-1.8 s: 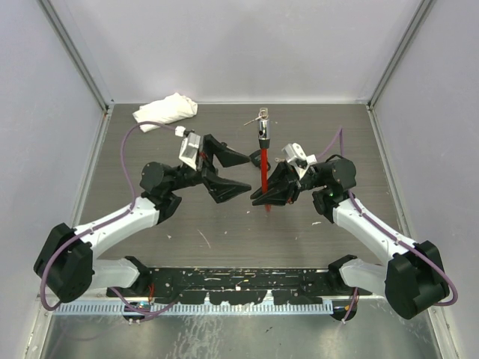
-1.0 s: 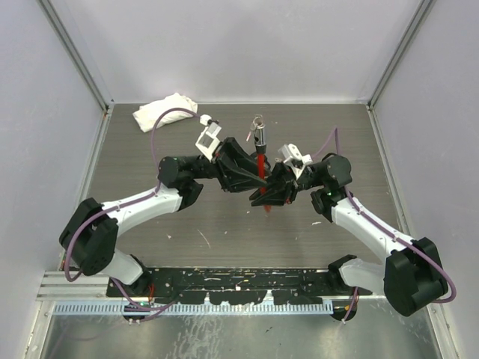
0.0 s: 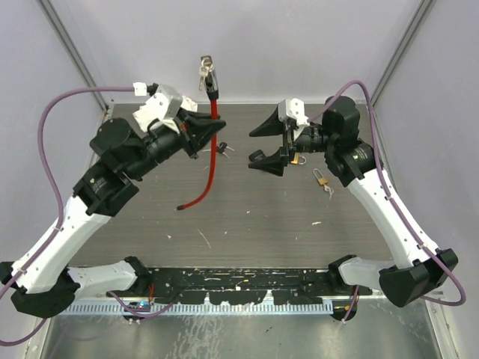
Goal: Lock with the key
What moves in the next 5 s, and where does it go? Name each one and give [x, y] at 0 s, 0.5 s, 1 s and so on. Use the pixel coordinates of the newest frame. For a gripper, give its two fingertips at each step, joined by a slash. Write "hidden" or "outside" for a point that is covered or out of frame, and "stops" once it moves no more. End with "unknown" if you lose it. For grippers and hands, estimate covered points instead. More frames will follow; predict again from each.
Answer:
red cable lock with keys: [210, 135] [207, 141] [215, 149] [231, 156] [241, 159] [241, 171] [240, 180] [233, 187] [227, 183] [219, 148] [221, 117]
robot's left gripper: [222, 118]/[224, 120] [199, 132]/[202, 134] [206, 147]/[208, 150] [231, 160]/[233, 162] [241, 161]/[243, 163] [234, 169]/[250, 189] [240, 173]/[252, 195] [260, 176]/[263, 190] [257, 170]/[258, 173] [236, 129]/[239, 132] [234, 93]/[237, 95]
robot's right gripper: [248, 164]/[249, 134] [244, 177]/[249, 156] [244, 175]/[250, 158] [245, 158]/[250, 146] [242, 150]/[244, 147] [254, 147]/[255, 145] [255, 156]/[255, 153] [256, 161]/[256, 158] [260, 168]/[259, 146] [258, 167]/[261, 144] [240, 171]/[246, 162]

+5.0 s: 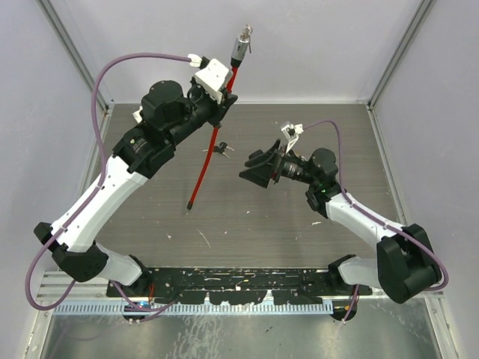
red cable lock with keys: [222, 116] [221, 120] [220, 117] [223, 106] [246, 106] [265, 112] [271, 96] [271, 87] [265, 93] [254, 89] [258, 102]
robot's left gripper: [234, 93]/[237, 96] [236, 93]/[239, 95] [234, 94]/[237, 96] [234, 79]/[238, 81] [259, 79]/[262, 80] [276, 80]/[279, 81] [282, 63]/[284, 63] [282, 55]/[285, 55] [280, 67]/[282, 67] [265, 79]/[267, 79] [249, 91]/[251, 91]
robot's right gripper: [240, 172]/[246, 162] [249, 166]/[257, 162] [245, 181]/[254, 178] [248, 170]/[254, 172] [281, 151]/[284, 157] [296, 148]/[297, 156] [299, 136]/[290, 152] [305, 101]/[291, 119] [297, 97]/[283, 116] [312, 87]/[298, 102] [313, 89]/[309, 94]

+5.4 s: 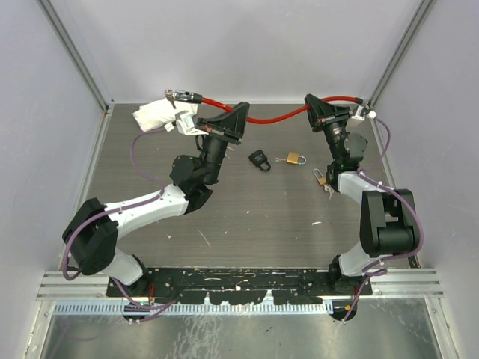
red cable lock with keys: [260, 109] [255, 124] [249, 140] [256, 147] [263, 153] [260, 160] [257, 167] [253, 175] [255, 185] [259, 191] [257, 191]
robot's left gripper: [245, 103]/[246, 103] [236, 115]/[239, 115] [229, 140]/[231, 141] [231, 169]/[233, 171] [230, 175]/[232, 177] [228, 176]/[231, 178] [226, 183]/[228, 184] [232, 187]/[234, 188] [241, 197]/[243, 200] [236, 196]/[239, 198] [236, 197]/[239, 199]
robot's right gripper: [309, 95]/[308, 97] [302, 103]/[303, 104] [270, 140]/[273, 138] [272, 151]/[274, 149] [273, 146]/[276, 143] [287, 136]/[291, 134] [300, 125]/[301, 124] [271, 141]/[274, 139] [263, 170]/[265, 167] [259, 168]/[260, 165] [255, 172]/[256, 168]

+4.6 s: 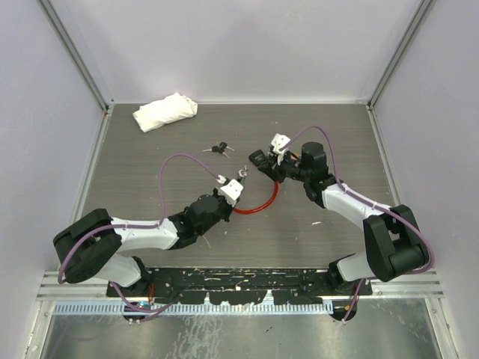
red cable lock with keys: [258, 191] [256, 191] [254, 191] [248, 191] [250, 191] [250, 194] [250, 195] [243, 184] [233, 166] [230, 146] [236, 129]
robot's left gripper: [236, 196]/[238, 198] [237, 197]/[239, 199] [236, 196]/[239, 198] [230, 197]/[232, 199] [232, 197]/[234, 199] [231, 202]/[233, 204] [230, 204]/[232, 205] [225, 202]/[226, 203] [214, 163]/[216, 163] [204, 129]/[206, 128] [204, 105]/[205, 104]
robot's right gripper: [258, 168]/[260, 165] [253, 174]/[255, 169] [250, 174]/[252, 170] [254, 179]/[256, 176] [259, 175]/[260, 172] [260, 178]/[261, 175] [257, 178]/[259, 174] [261, 179]/[262, 175] [273, 149]/[275, 148] [278, 138]/[280, 141] [286, 134]/[288, 141]

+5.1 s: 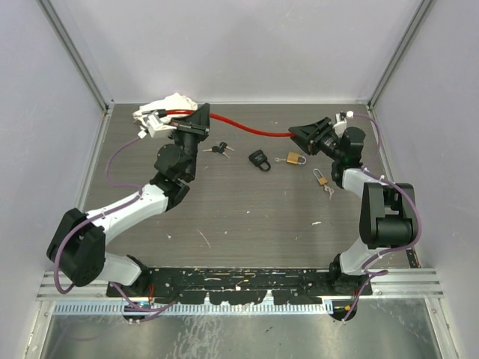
red cable lock with keys: [238, 124] [241, 123] [244, 121] [247, 120] [260, 127] [273, 154] [261, 146] [253, 119] [259, 104] [261, 98] [257, 101]
robot's left gripper: [205, 106]/[207, 105] [214, 106]/[215, 105] [219, 108]/[220, 107] [220, 109]/[221, 108] [242, 128]/[244, 128] [257, 170]/[259, 172] [237, 155]/[240, 157] [235, 94]/[238, 94] [241, 89]/[243, 88] [232, 77]/[234, 75] [231, 77]/[233, 76]
robot's right gripper: [289, 129]/[291, 136] [295, 119]/[296, 127] [297, 112]/[297, 121] [304, 104]/[304, 106] [304, 101]/[306, 101] [286, 143]/[288, 139] [312, 122]/[314, 123] [318, 97]/[316, 107] [320, 89]/[318, 104] [334, 101]/[334, 117] [371, 100]/[373, 118]

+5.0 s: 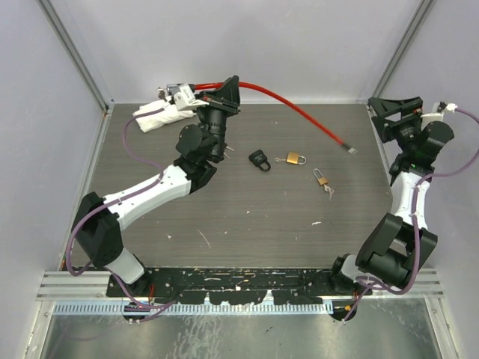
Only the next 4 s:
red cable lock with keys: [258, 101] [217, 93] [245, 85] [254, 87] [259, 94] [250, 98] [250, 98] [249, 103] [246, 115]
robot's left gripper: [231, 77]/[233, 76] [224, 69]/[227, 68] [238, 55]/[240, 53] [257, 60]/[260, 59] [259, 80]/[261, 79] [250, 73]/[252, 72] [249, 72]/[251, 71] [254, 84]/[256, 84] [247, 107]/[248, 107]
robot's right gripper: [370, 99]/[372, 117] [314, 110]/[315, 123] [294, 114]/[286, 130] [288, 100]/[277, 121] [305, 95]/[291, 115] [299, 108]/[289, 124] [295, 110]/[284, 130] [294, 101]/[283, 120] [295, 106]/[289, 118]

